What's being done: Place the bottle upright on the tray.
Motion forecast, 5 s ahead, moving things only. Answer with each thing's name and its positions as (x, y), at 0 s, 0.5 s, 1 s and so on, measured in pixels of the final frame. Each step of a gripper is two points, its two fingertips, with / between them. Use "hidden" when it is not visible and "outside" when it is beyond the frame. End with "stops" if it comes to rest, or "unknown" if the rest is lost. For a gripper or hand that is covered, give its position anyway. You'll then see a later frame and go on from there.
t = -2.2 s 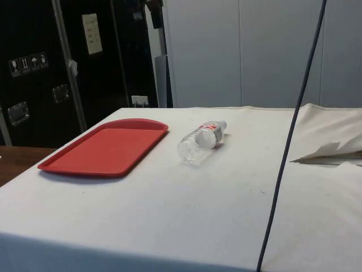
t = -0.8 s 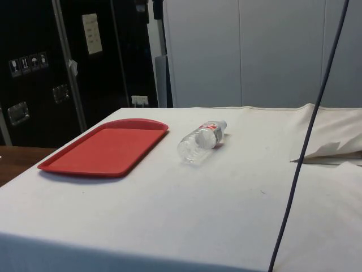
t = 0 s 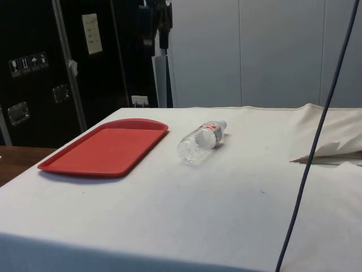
black two-finger gripper: (150, 55)/(164, 48) (156, 70)/(170, 62) (156, 75)/(173, 67) (157, 78)/(176, 70) (158, 83)/(180, 74) (159, 85)/(182, 76) (160, 87)/(185, 78) (161, 87)/(188, 78) (162, 86)/(190, 78) (163, 86)/(192, 78) (164, 86)/(194, 78)

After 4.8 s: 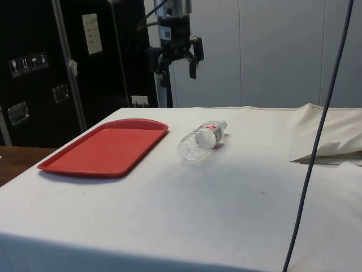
black two-finger gripper: (163, 86)/(193, 78) (164, 86)/(195, 78) (166, 86)/(198, 78) (167, 87)/(199, 79) (168, 90)/(202, 82) (170, 93)/(204, 86) (173, 96)/(207, 89) (175, 100)/(211, 94) (178, 102)/(213, 98) (179, 102)/(214, 98) (181, 98)/(216, 95)

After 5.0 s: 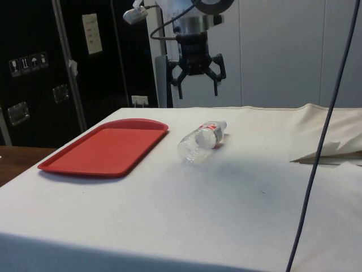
black two-finger gripper: (181, 98)/(216, 95) (180, 99)/(215, 96) (180, 99)/(214, 99) (180, 100)/(213, 100) (181, 101)/(214, 102) (184, 103)/(215, 105) (186, 104)/(217, 107) (189, 105)/(219, 109) (191, 107)/(221, 111) (193, 109)/(223, 113) (195, 111)/(224, 117)

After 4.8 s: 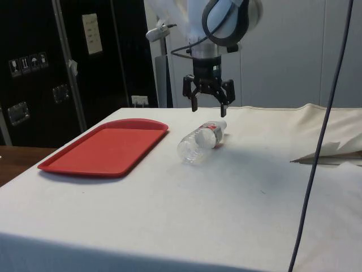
black two-finger gripper: (195, 110)/(223, 116) (196, 112)/(225, 118) (199, 117)/(227, 122) (199, 118)/(227, 122) (199, 118)/(226, 122) (200, 119)/(227, 122) (201, 121)/(229, 123) (201, 122)/(228, 125) (200, 123)/(228, 127) (198, 122)/(225, 127) (197, 123)/(224, 129)

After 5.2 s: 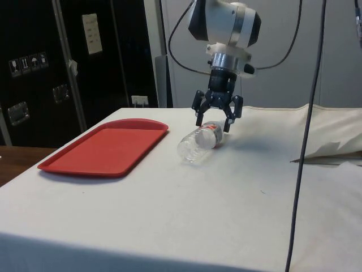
clear plastic bottle with red label: (202, 140) (202, 140) (202, 140) (201, 140) (201, 140) (199, 140) (196, 135) (193, 121) (192, 113) (181, 107) (171, 102)
black two-finger gripper: (199, 125)/(226, 131) (200, 129)/(227, 135) (197, 130)/(225, 136) (196, 131)/(223, 138) (197, 133)/(222, 141) (202, 134)/(218, 143) (203, 131)/(212, 137) (200, 117)/(209, 123) (199, 108)/(209, 114) (189, 102)/(198, 108) (178, 96)/(187, 102)

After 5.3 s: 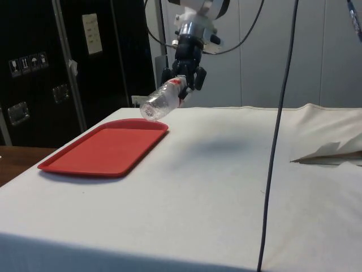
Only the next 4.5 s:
clear plastic bottle with red label: (164, 99) (151, 93) (138, 88) (130, 85) (124, 86) (119, 88) (113, 91) (114, 92) stops
black two-finger gripper: (172, 93)/(181, 98) (160, 87)/(169, 91) (148, 81)/(157, 86) (139, 78)/(148, 82) (132, 78)/(142, 82) (126, 80)/(136, 83) (119, 81)/(129, 84) (118, 81)/(129, 84) (118, 82)/(128, 85) (116, 83)/(126, 86)

